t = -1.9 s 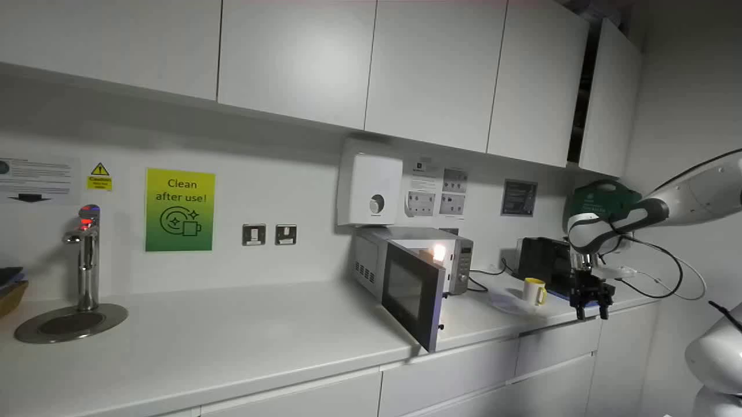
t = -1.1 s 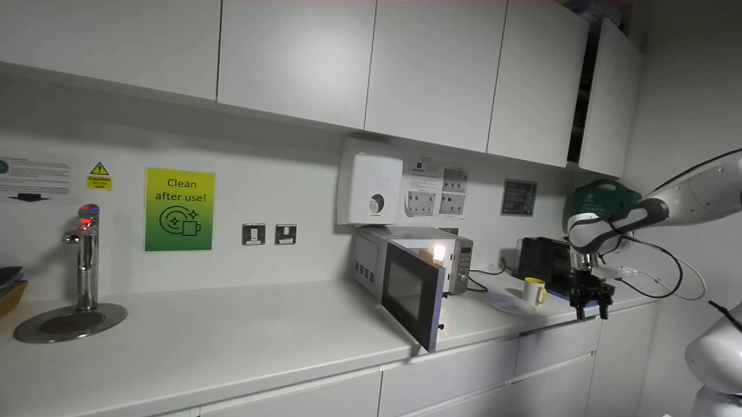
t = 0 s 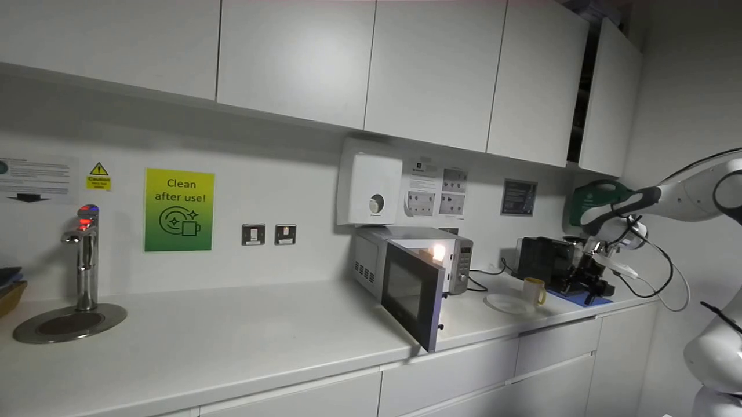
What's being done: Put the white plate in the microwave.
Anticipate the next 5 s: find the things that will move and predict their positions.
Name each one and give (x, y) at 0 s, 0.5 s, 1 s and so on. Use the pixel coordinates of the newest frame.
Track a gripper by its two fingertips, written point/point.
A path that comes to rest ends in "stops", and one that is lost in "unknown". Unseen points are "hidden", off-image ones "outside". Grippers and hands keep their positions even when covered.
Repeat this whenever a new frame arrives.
gripper: (587, 304)/(565, 295) (572, 301)/(553, 292) (572, 302)/(553, 295) (567, 300)/(548, 291) (562, 305)/(543, 294) (557, 304)/(540, 292) (557, 307)/(540, 294) (555, 312)/(538, 299) (552, 312)/(536, 298) (547, 309)/(532, 295) (543, 310)/(529, 296)

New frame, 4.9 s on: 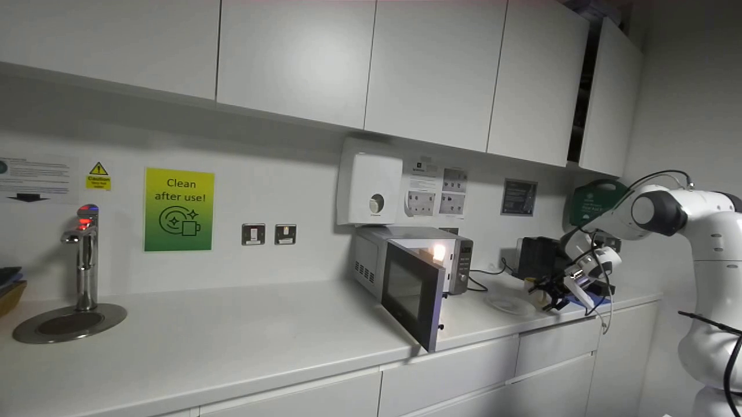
white plate: (510, 303) (510, 303) (510, 303) (506, 303) (501, 303) (497, 302) (496, 300) (491, 297) (483, 293) (473, 290) (461, 287)
gripper: (544, 310)/(529, 295) (540, 310)/(526, 296) (535, 309)/(522, 294) (530, 307)/(517, 293) (524, 307)/(517, 299) (519, 305)/(519, 304) (518, 301)/(517, 300) (511, 298)/(511, 298) (503, 293)/(502, 292) (493, 292)/(493, 291) (480, 287)/(479, 286)

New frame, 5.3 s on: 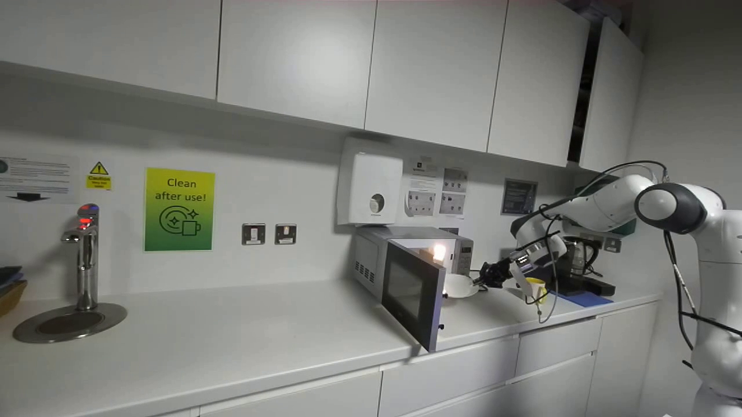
white plate: (456, 286) (445, 285) (437, 284) (429, 284) hidden hidden hidden hidden hidden hidden hidden
gripper: (474, 286)/(474, 286) (464, 286)/(464, 285) (453, 284)/(453, 283) (448, 281)/(448, 280) (446, 279)/(445, 278) (446, 282)/(446, 281) (446, 282)/(446, 281) (445, 280)/(445, 280) stops

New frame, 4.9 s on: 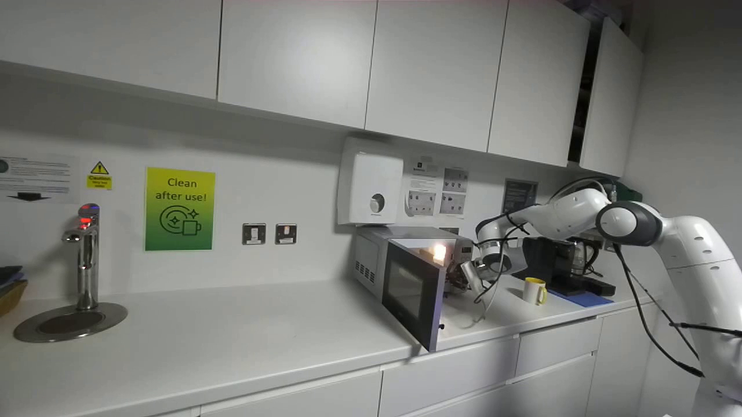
gripper: (440, 281)/(440, 281) (435, 280)/(435, 279) (428, 281)/(428, 280) (426, 278)/(426, 278) (424, 279)/(424, 279) (422, 280)/(422, 279) (421, 280)/(421, 279) (420, 280)/(420, 280) (421, 281)/(417, 273) (421, 281)/(413, 264) (421, 282)/(411, 264)

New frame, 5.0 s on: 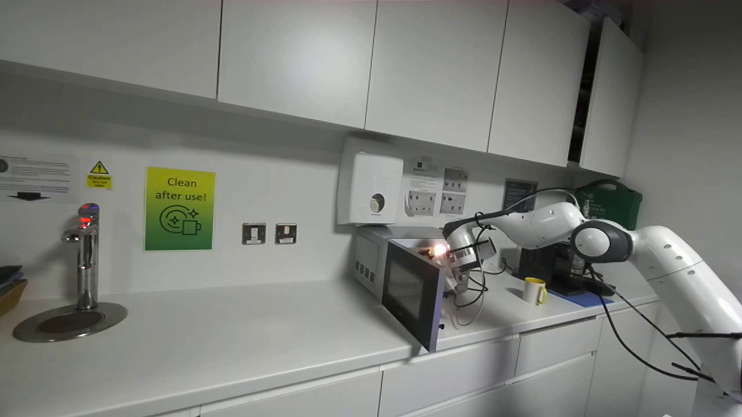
gripper: (421, 282)/(411, 264) (427, 287)/(416, 271) (435, 289)/(422, 274) (442, 291)/(428, 278) (451, 292)/(435, 281) (459, 288)/(442, 281) (467, 285)/(450, 280) (472, 280)/(455, 277) (479, 277)/(462, 274) (486, 269)/(468, 266) (492, 266)/(473, 262)

